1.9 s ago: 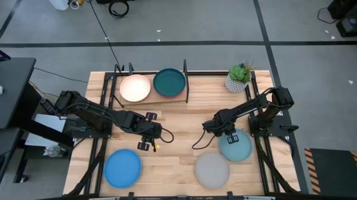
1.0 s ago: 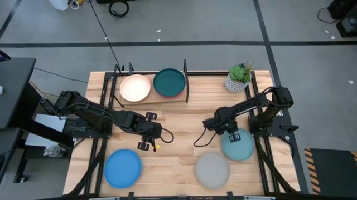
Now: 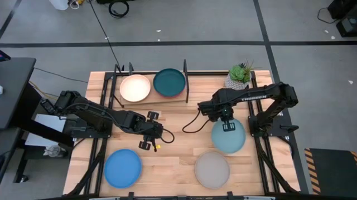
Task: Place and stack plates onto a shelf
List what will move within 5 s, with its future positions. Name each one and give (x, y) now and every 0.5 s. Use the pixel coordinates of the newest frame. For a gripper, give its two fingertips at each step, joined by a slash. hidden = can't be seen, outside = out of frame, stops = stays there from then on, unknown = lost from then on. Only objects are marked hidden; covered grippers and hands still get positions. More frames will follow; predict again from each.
light teal plate: (228, 136) (218, 136) (211, 134) (209, 136) (209, 137) (209, 138) (208, 138) (208, 138) (206, 137) (205, 136) (204, 134)
robot's left gripper: (158, 129)/(156, 135) (163, 135)/(160, 140) (174, 134)/(172, 139) (186, 128)/(184, 130) (190, 133)/(188, 134) (192, 135)/(190, 138) (195, 136)/(192, 138) (195, 138)/(193, 139) (195, 139)/(194, 139) (195, 139)/(194, 140) (191, 136)/(190, 137)
robot's right gripper: (228, 119)/(228, 119) (223, 120)/(223, 120) (221, 122)/(221, 122) (219, 125)/(219, 125) (218, 126)/(218, 126) (217, 126)/(218, 126) (216, 127)/(216, 127) (215, 127)/(216, 127) (215, 127)/(215, 127) (214, 127)/(216, 124) (217, 116)/(219, 112)

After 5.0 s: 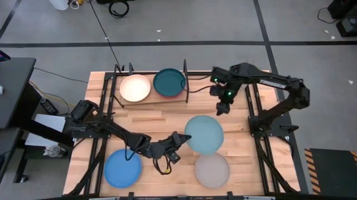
light teal plate: (204, 134) (184, 120) (163, 105) (141, 92) (138, 88) stops
robot's left gripper: (191, 136)/(190, 137) (178, 128)/(178, 129) (159, 114)/(159, 116) (138, 102)/(138, 103) (136, 96)/(136, 98) (133, 95)/(134, 97) (135, 98)/(135, 100) (135, 97)/(136, 102) (142, 115)/(143, 121) (139, 145)/(139, 151) (136, 150)/(135, 156)
robot's right gripper: (217, 116)/(219, 112) (219, 98)/(221, 92) (215, 95)/(217, 89) (212, 96)/(214, 90) stops

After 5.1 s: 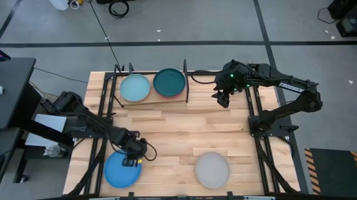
blue plate: (123, 168) (131, 164) (138, 159) (146, 154) (154, 136) (160, 118) (162, 103) (164, 88) (166, 75) (168, 74) (169, 76)
robot's left gripper: (136, 150)/(135, 156) (134, 154)/(134, 155) (136, 151)/(136, 152) (144, 136)/(144, 137) (147, 124)/(147, 124) (151, 102)/(151, 102) (148, 81)/(148, 81) (151, 72)/(151, 72) (153, 70)/(153, 70) (154, 70)/(154, 70) (156, 71)/(156, 71)
robot's right gripper: (212, 97)/(214, 91) (212, 97)/(214, 91) (212, 97)/(214, 91) (212, 97)/(214, 91) (211, 100)/(213, 94) (211, 103)/(212, 96) (210, 106)/(212, 99) stops

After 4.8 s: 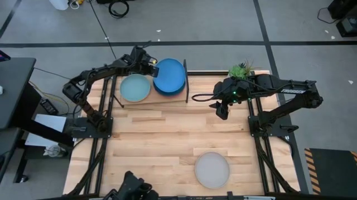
robot's left gripper: (155, 71)/(155, 71) (156, 72)/(157, 72) (157, 72)/(157, 72) (157, 63)/(160, 66) (156, 61)/(159, 65) (162, 93)/(163, 98) (162, 127)/(161, 133) (165, 137)/(165, 142) (165, 145)/(164, 150) (164, 150)/(162, 156) (165, 143)/(164, 151)
robot's right gripper: (210, 106)/(212, 100) (210, 106)/(212, 100) (210, 106)/(212, 100) (210, 106)/(212, 100) (210, 106)/(212, 99) (205, 112)/(207, 105) (206, 135)/(206, 129) (214, 154)/(213, 148) (214, 154)/(214, 149) (213, 150)/(213, 149) (213, 148)/(213, 148)

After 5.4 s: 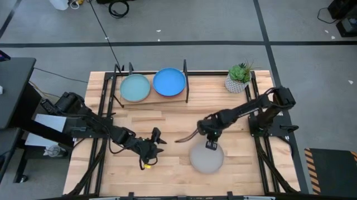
gray plate: (207, 156) (203, 148) (200, 144) (198, 143) (197, 144) (189, 143) (167, 121) (145, 95) (135, 85) (135, 86) (137, 89)
robot's left gripper: (167, 143)/(164, 150) (169, 139)/(166, 146) (178, 141)/(176, 149) (189, 142)/(187, 149) (189, 145)/(187, 148) (183, 149)/(182, 150) (164, 132)/(164, 133) (144, 100)/(145, 102) (138, 90)/(139, 91) (135, 90)/(135, 91) (139, 97)/(141, 102)
robot's right gripper: (210, 141)/(210, 141) (208, 135)/(208, 135) (204, 132)/(204, 132) (203, 132)/(203, 132) (201, 132)/(202, 132) (202, 130)/(203, 127) (208, 119)/(209, 115) (205, 129)/(205, 125) (206, 135)/(206, 131) stops

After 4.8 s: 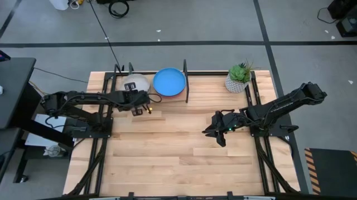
gray plate: (136, 87) (139, 92) (140, 94) (139, 92) (136, 89) stops
robot's left gripper: (137, 93)/(138, 97) (144, 98)/(146, 103) (145, 102)/(147, 107) (145, 99)/(146, 103) (143, 93)/(145, 98) (143, 92)/(144, 97) (144, 90)/(146, 94) (153, 111)/(154, 115) (147, 117)/(147, 120) (143, 116)/(143, 117) (139, 116)/(139, 116)
robot's right gripper: (206, 135)/(206, 131) (206, 136)/(206, 131) (205, 135)/(205, 130) (205, 135)/(205, 130) (205, 135)/(205, 130) (205, 135)/(205, 130) (205, 136)/(205, 131) (206, 135)/(206, 130) (209, 124)/(209, 121) (214, 111)/(214, 109) (215, 106)/(216, 104)

